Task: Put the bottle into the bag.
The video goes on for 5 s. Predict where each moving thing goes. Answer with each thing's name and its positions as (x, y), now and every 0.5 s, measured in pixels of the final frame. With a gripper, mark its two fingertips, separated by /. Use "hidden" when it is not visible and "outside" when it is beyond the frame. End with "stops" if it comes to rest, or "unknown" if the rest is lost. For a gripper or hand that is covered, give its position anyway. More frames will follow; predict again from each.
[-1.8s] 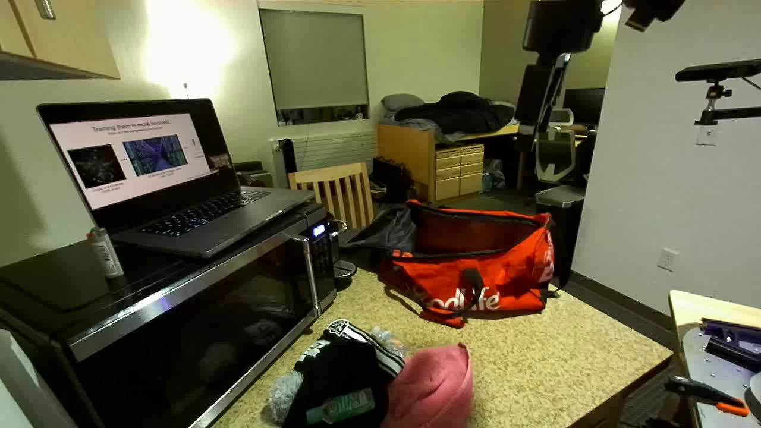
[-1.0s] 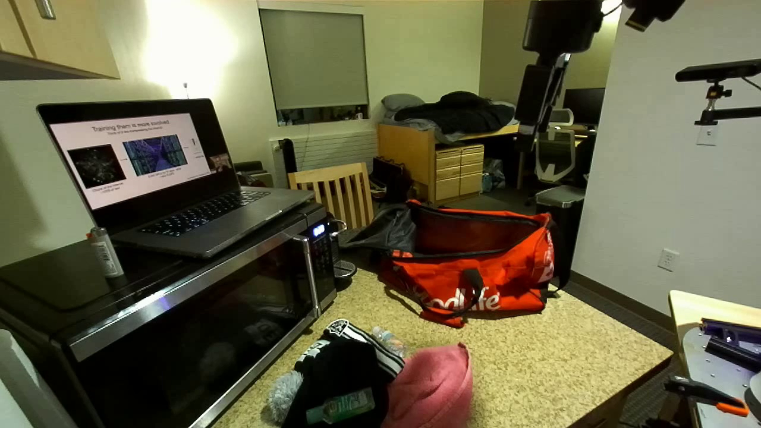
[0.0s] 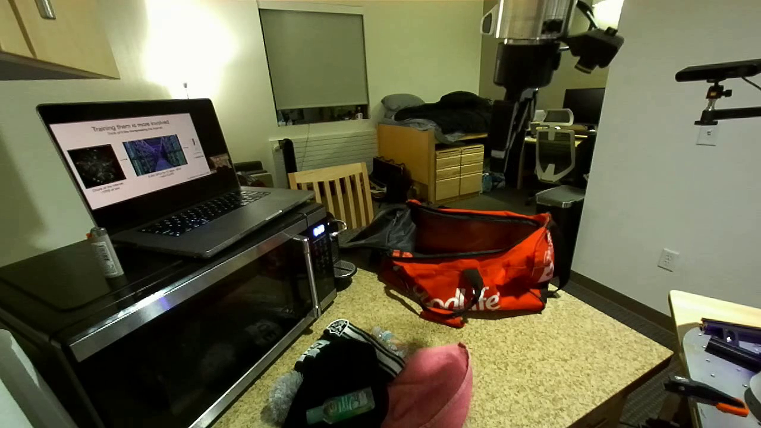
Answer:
gripper: (516, 151)/(498, 170) (490, 171)/(471, 188) (473, 180)/(452, 197) (458, 192)/(438, 212) (442, 218)/(423, 238) (431, 237)/(411, 258) (419, 253)/(399, 276) (420, 264)/(401, 289) stops

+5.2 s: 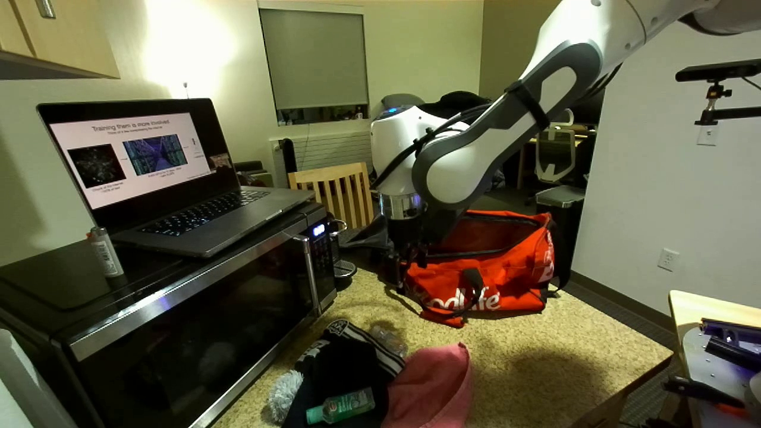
gripper: (422, 268)/(403, 292) (423, 280)/(403, 304) (412, 291)/(388, 310) (404, 296)/(379, 314) (407, 304)/(381, 322) (403, 311)/(376, 329) (405, 318)/(378, 336) stops

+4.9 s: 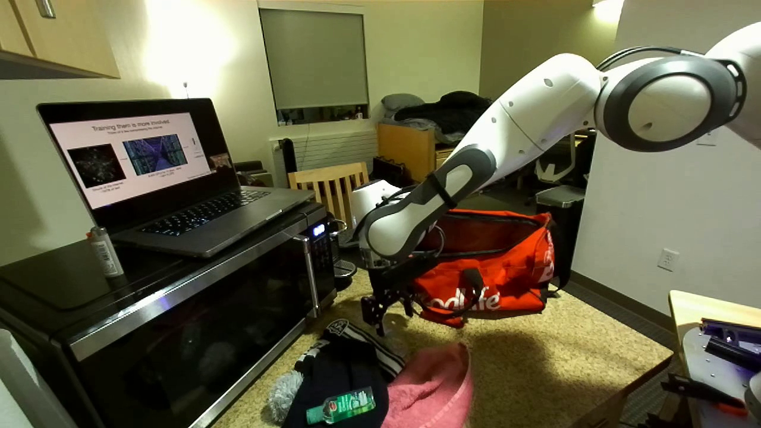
small clear bottle: (395, 341) (395, 340) (394, 340) (394, 340) (394, 340) (395, 340) (397, 340) (397, 333) (394, 308) (394, 285) (394, 269)
gripper: (409, 316)/(383, 334) (410, 314)/(384, 331) (410, 315)/(383, 332) (410, 319)/(379, 336) (412, 320)/(380, 334) (408, 329)/(385, 340) (400, 334)/(387, 340) (401, 330)/(389, 335) (399, 302)/(387, 307) (397, 281)/(385, 285) (398, 264)/(386, 268)

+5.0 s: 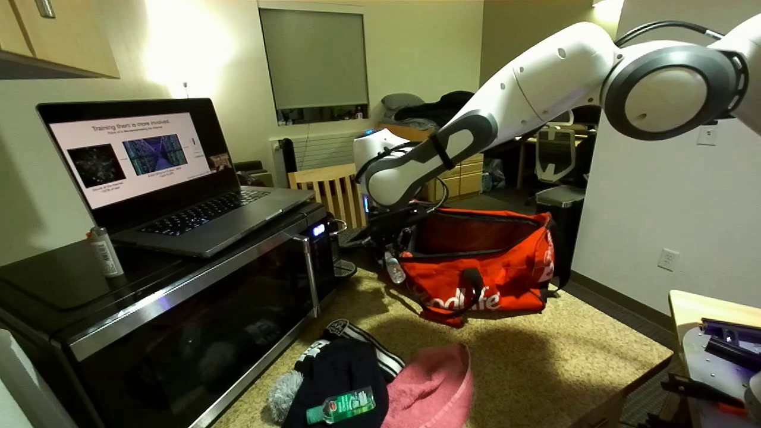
small clear bottle: (394, 269) (397, 241) (413, 225) (428, 213) (435, 215) hidden hidden hidden hidden hidden hidden
gripper: (398, 264)/(386, 268) (400, 236)/(389, 240) (415, 215)/(404, 218) (432, 208)/(422, 212) (442, 208)/(428, 216) (445, 207)/(421, 221) (423, 232)/(395, 244) (407, 242)/(382, 257) (422, 248)/(403, 266) (442, 258)/(427, 279) (445, 267)/(433, 293)

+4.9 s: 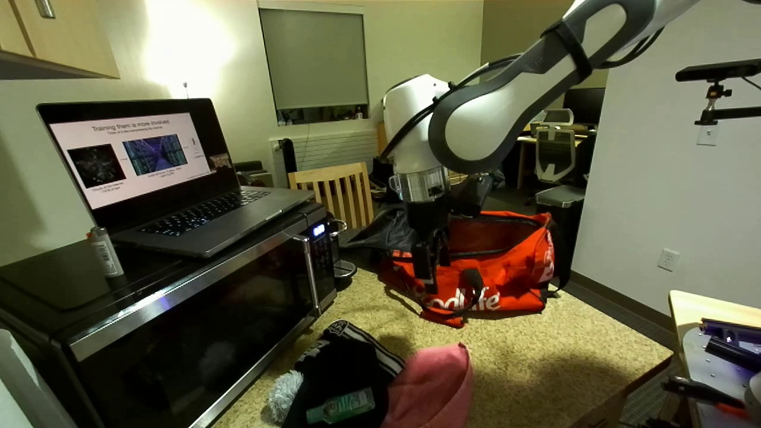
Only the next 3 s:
gripper: (446, 266)/(433, 291) (447, 271)/(432, 296) (451, 261)/(434, 284) (458, 239)/(440, 260) (460, 230)/(443, 250) stops

